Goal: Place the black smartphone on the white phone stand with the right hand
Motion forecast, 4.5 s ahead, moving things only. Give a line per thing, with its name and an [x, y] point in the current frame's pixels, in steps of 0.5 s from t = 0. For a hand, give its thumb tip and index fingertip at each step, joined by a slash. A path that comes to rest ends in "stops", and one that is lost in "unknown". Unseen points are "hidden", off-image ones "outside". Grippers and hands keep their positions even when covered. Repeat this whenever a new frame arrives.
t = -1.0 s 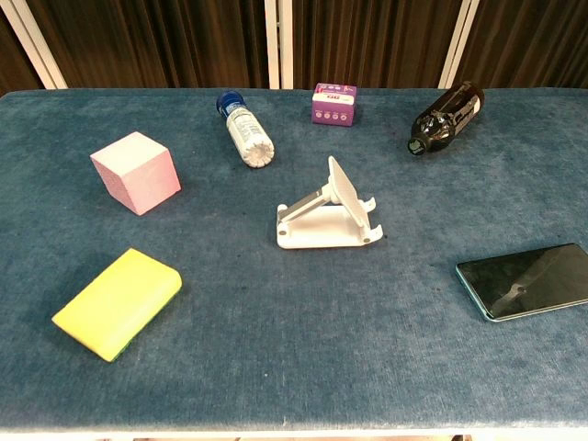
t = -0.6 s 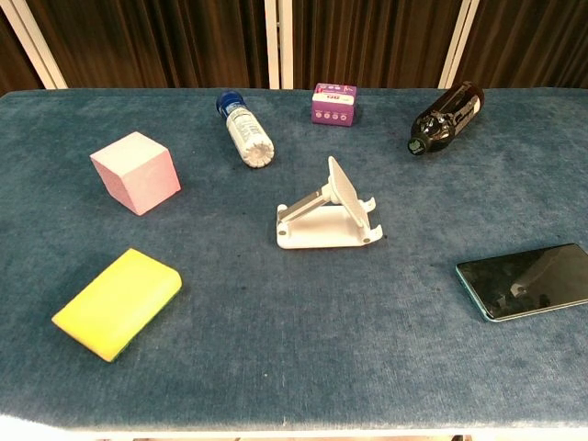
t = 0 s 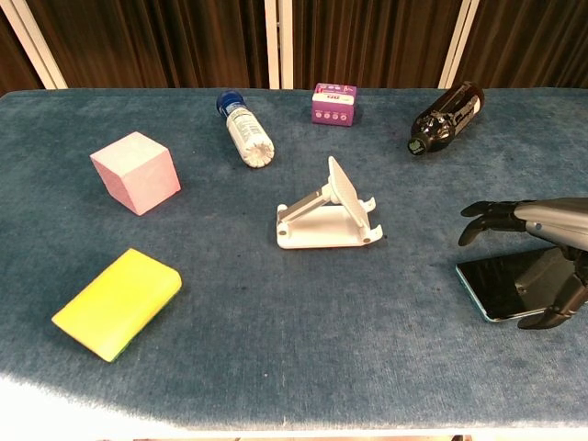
black smartphone: [535, 280] [535, 280] [525, 275] [489, 261] [467, 241] [437, 149] [373, 136] [352, 146] [339, 170] [339, 172]
right robot hand: [520, 324]/[461, 243] [511, 324]/[456, 255] [494, 315]/[450, 251] [452, 294]/[418, 228] [427, 266]/[397, 200] [403, 155]/[379, 87] [346, 125]/[332, 63] [326, 138]/[313, 72] [319, 151]/[305, 75] [348, 147]/[341, 37]

